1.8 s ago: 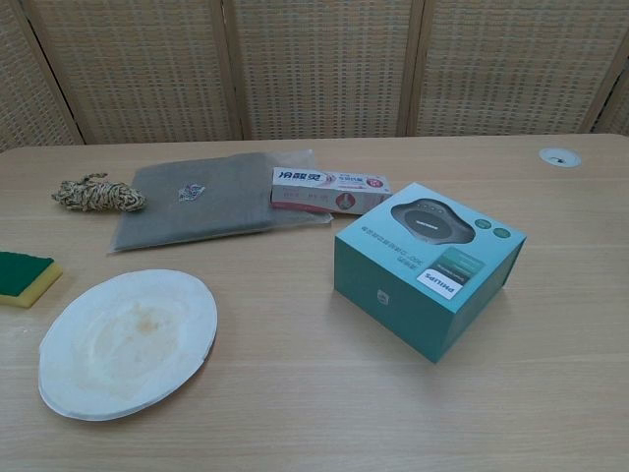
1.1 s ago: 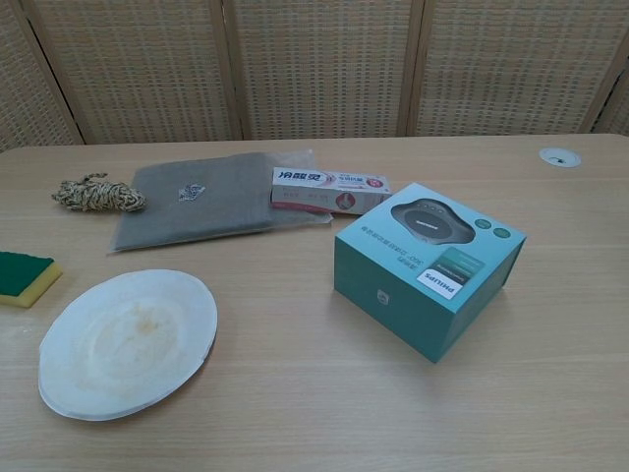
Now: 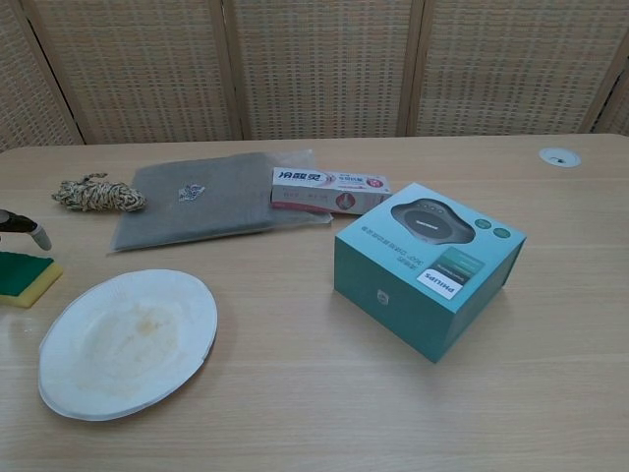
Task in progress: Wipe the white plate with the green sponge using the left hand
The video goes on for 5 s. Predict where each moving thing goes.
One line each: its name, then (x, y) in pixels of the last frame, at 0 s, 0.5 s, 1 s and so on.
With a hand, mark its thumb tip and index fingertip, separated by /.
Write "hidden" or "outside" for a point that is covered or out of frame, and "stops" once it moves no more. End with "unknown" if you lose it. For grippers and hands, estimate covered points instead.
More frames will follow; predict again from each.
green and yellow sponge: (18, 278) (16, 279) (41, 250) (90, 271) (133, 307) (139, 321) (153, 288) (168, 310) (170, 322) (166, 288) (144, 277)
white paper plate: (128, 344) (128, 344) (128, 344) (128, 344) (127, 344) (127, 344) (135, 341) (138, 340) (137, 340) (135, 336) (134, 332)
five-fingered robot hand: (0, 297)/(48, 248) (0, 304)/(39, 260) (33, 275)/(64, 228) (88, 296)/(114, 244) (136, 330)/(158, 277) (148, 341)/(165, 291) (160, 308)/(177, 254) (176, 330)/(191, 279) (178, 342)/(193, 292) (173, 309)/(187, 258) (151, 300)/(170, 251)

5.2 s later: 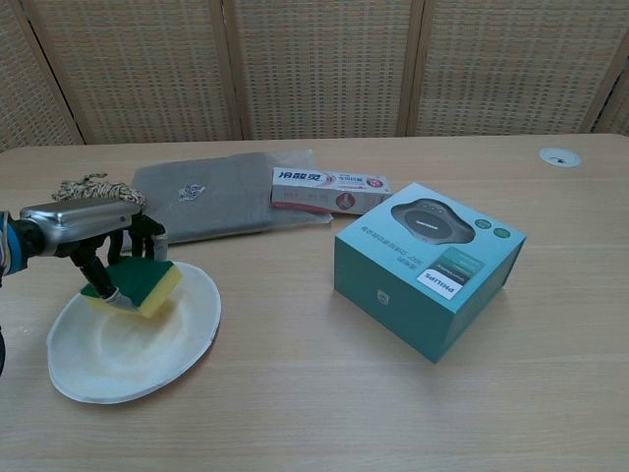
green and yellow sponge: (132, 286) (134, 304) (137, 302) (145, 277) (146, 296) (151, 285) (169, 291) (179, 305) (144, 239) (42, 227) (36, 258)
white paper plate: (134, 332) (133, 330) (137, 332) (144, 329) (145, 330) (148, 330) (149, 331) stops
five-fingered robot hand: (138, 310)/(160, 263) (138, 328)/(165, 284) (141, 327)/(169, 283) (146, 305)/(176, 259) (145, 326)/(180, 283) (150, 314)/(183, 270) (171, 316)/(197, 268) (183, 328)/(206, 278) (149, 263)/(170, 213) (45, 254)/(69, 210) (32, 263)/(78, 187)

